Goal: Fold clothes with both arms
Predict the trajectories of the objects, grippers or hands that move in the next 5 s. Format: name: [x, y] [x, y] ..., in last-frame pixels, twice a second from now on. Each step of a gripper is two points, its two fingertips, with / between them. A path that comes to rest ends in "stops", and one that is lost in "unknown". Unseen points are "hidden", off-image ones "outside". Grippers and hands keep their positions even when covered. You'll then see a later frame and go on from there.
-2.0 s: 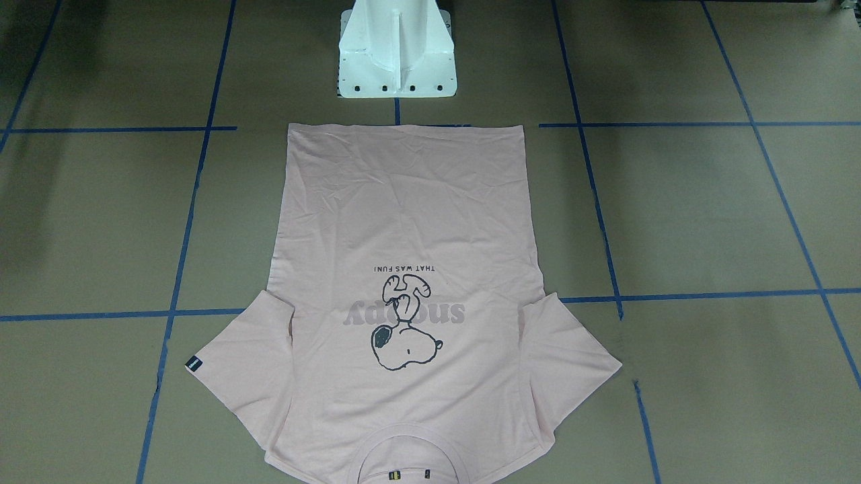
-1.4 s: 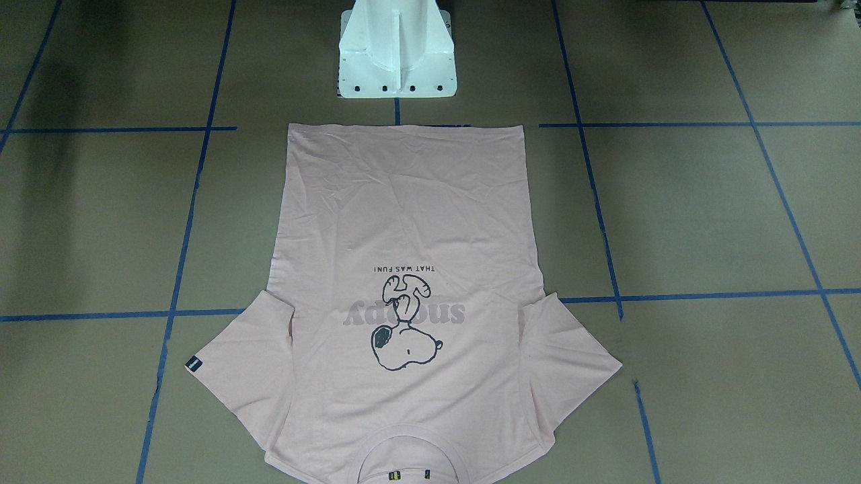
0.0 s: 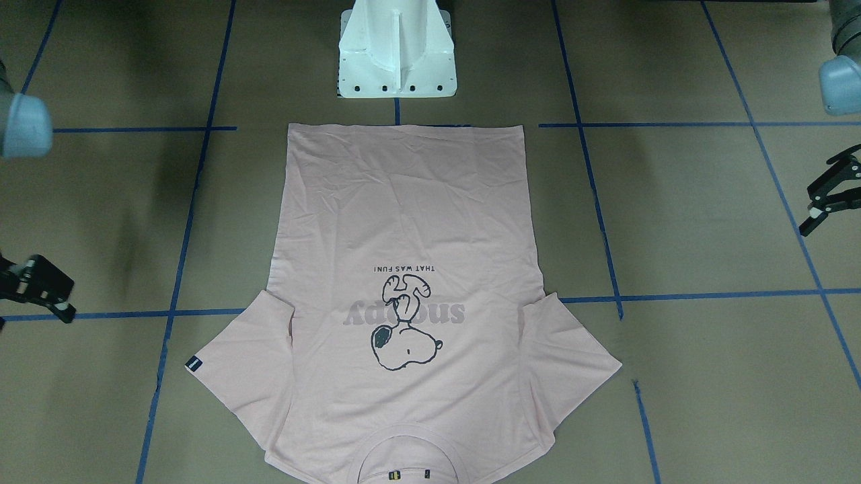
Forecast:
robot's left gripper: outside/[805, 235] outside/[797, 234] outside/[795, 234] outside/[795, 234] outside/[796, 234] outside/[796, 234] outside/[796, 234] outside/[796, 234] outside/[796, 235] outside/[796, 236] [825, 280]/[763, 255]
robot's right gripper: [66, 317]/outside [160, 362]/[116, 367] [203, 360]/[166, 364] [209, 365]/[176, 367] [210, 365]/[179, 367] [208, 365]/[182, 367] [200, 366]/[195, 367] [229, 365]/[228, 365] [304, 356]/[303, 356] [341, 354]/[327, 352] [337, 357]/[278, 357]

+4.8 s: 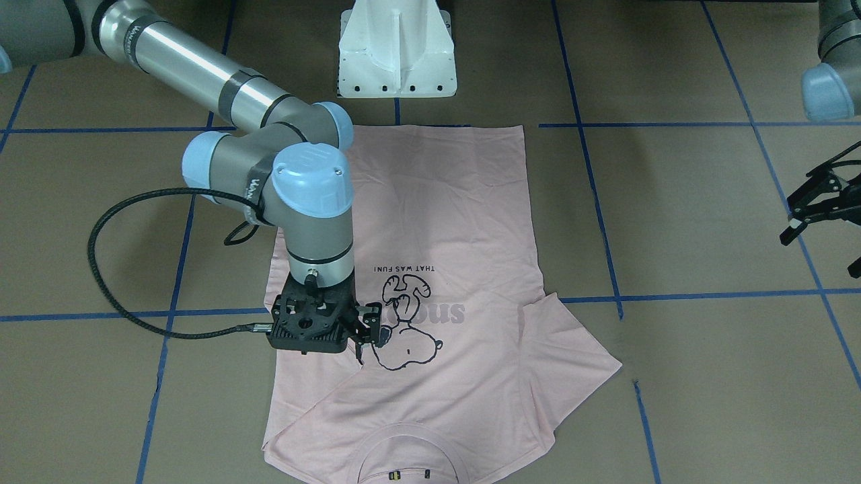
robot's left gripper: [848, 274]/[784, 244] [775, 306]/[719, 292] [693, 345]/[655, 341] [647, 359]/[617, 358] [628, 367]/[603, 366] [618, 367]/[605, 366] [608, 365]/[607, 365] [594, 362]/[594, 362] [535, 362]/[535, 362] [487, 356]/[487, 357] [484, 342]/[455, 342]
robot's right gripper: [356, 354]/[307, 351] [241, 348]/[176, 360] [151, 318]/[85, 335] [146, 316]/[80, 333] [144, 316]/[78, 333] [143, 316]/[78, 332] [143, 316]/[77, 332] [143, 315]/[78, 332] [144, 315]/[79, 331] [145, 315]/[80, 331] [175, 300]/[112, 315]

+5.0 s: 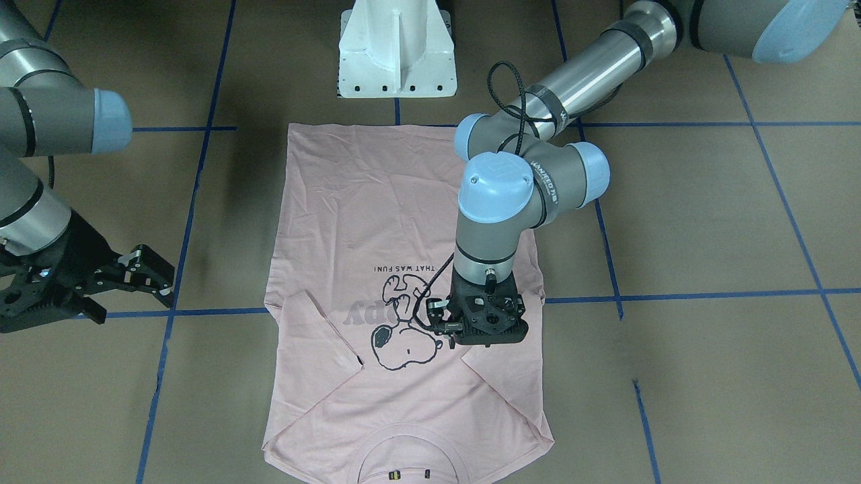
robot's left gripper: [482, 344]/[457, 345] [508, 284]/[455, 278] [510, 197]/[464, 187] [510, 147]/[473, 146] [515, 137]/[494, 139] [527, 134]/[506, 137] [524, 132]/[508, 134] [517, 133]/[514, 133] stops
robot's right gripper: [170, 302]/[107, 318] [261, 243]/[207, 251] [282, 162]/[236, 163] [298, 136]/[260, 132] [303, 130]/[271, 125] [304, 130]/[272, 125] [304, 129]/[272, 124] [305, 127]/[272, 122] [309, 125]/[272, 118] [308, 124]/[281, 116] [306, 129]/[282, 121]

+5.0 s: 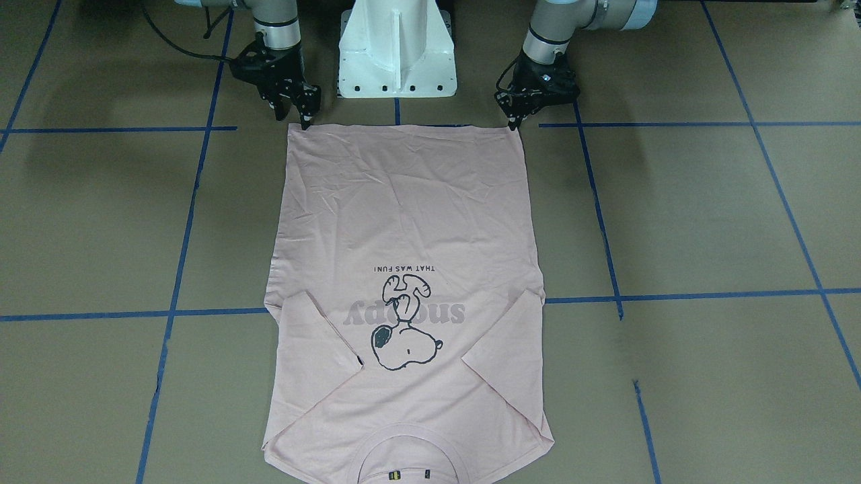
pink Snoopy T-shirt: [406, 309] [406, 309] [406, 309] [406, 309] [409, 277] [414, 223] [418, 171] [420, 189] [429, 215] [439, 241] [443, 253]
robot's left gripper: [512, 130]/[512, 130] [512, 129]/[512, 130] [513, 129]/[512, 129] [512, 129]/[511, 129] [509, 124]/[508, 124] [503, 79]/[502, 79] outside [508, 14]/[507, 14] [534, 87]/[533, 87] [571, 192]/[570, 193] [608, 287]/[598, 287]
robot's right gripper: [306, 129]/[282, 121] [302, 133]/[283, 126] [307, 134]/[291, 128] [299, 134]/[298, 133] [287, 128]/[287, 128] [279, 99]/[279, 99] [262, 23]/[262, 23] [272, 45]/[272, 45] [306, 158]/[306, 158] [316, 262]/[316, 262] [331, 338]/[321, 336]

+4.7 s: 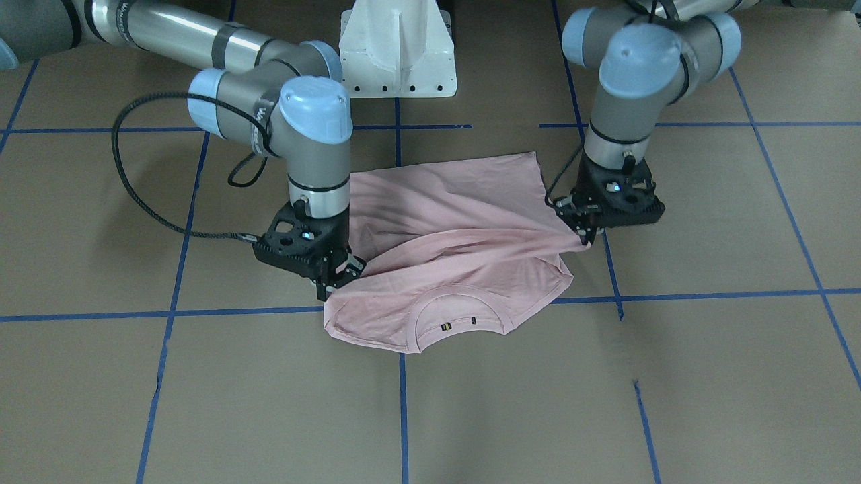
pink Snoopy T-shirt: [443, 251] [443, 254] [444, 256] [444, 257] [443, 257] [445, 257] [449, 259] [453, 260] [476, 284] [507, 319] [523, 337]
robot's left gripper: [586, 240]/[584, 240] [621, 291]/[593, 290] [635, 251]/[582, 242] [591, 194]/[549, 191] [556, 176]/[527, 176] [548, 170]/[522, 170] [536, 169]/[528, 168] [543, 173]/[543, 173] [598, 239]/[597, 239] [649, 364]/[648, 364] [683, 420]/[669, 418]
robot's right gripper: [324, 296]/[324, 296] [337, 349]/[311, 342] [339, 328]/[282, 322] [320, 298]/[263, 293] [318, 296]/[260, 292] [317, 297]/[259, 292] [317, 297]/[259, 293] [321, 295]/[263, 291] [322, 294]/[264, 290] [322, 293]/[265, 289] [327, 290]/[270, 287]

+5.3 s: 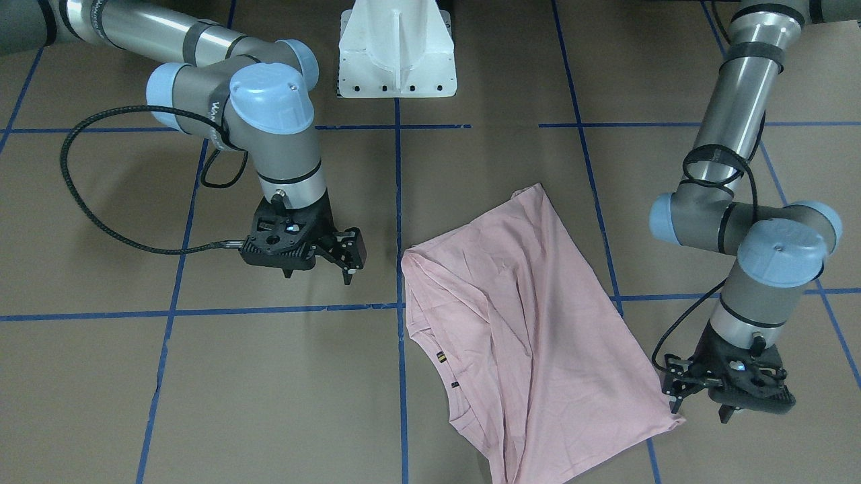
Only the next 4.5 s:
pink Snoopy T-shirt: [531, 346] [531, 346] [531, 346] [531, 346] [531, 346] [531, 345] [528, 344] [509, 328] [473, 297] [438, 265]
robot's left gripper: [717, 419]/[675, 411] [736, 406]/[674, 390] [734, 404]/[673, 388] [735, 401]/[674, 385] [735, 400]/[674, 384] [735, 400]/[674, 384] [736, 394]/[675, 378] [733, 382]/[673, 365] [728, 379]/[669, 361] [727, 378]/[668, 361]
robot's right gripper: [347, 281]/[293, 275] [411, 287]/[368, 276] [438, 285]/[402, 273] [438, 272]/[408, 262] [433, 267]/[404, 257] [429, 263]/[403, 253] [420, 261]/[417, 260] [403, 258]/[401, 256] [349, 207]/[346, 206] [358, 158]/[354, 157]

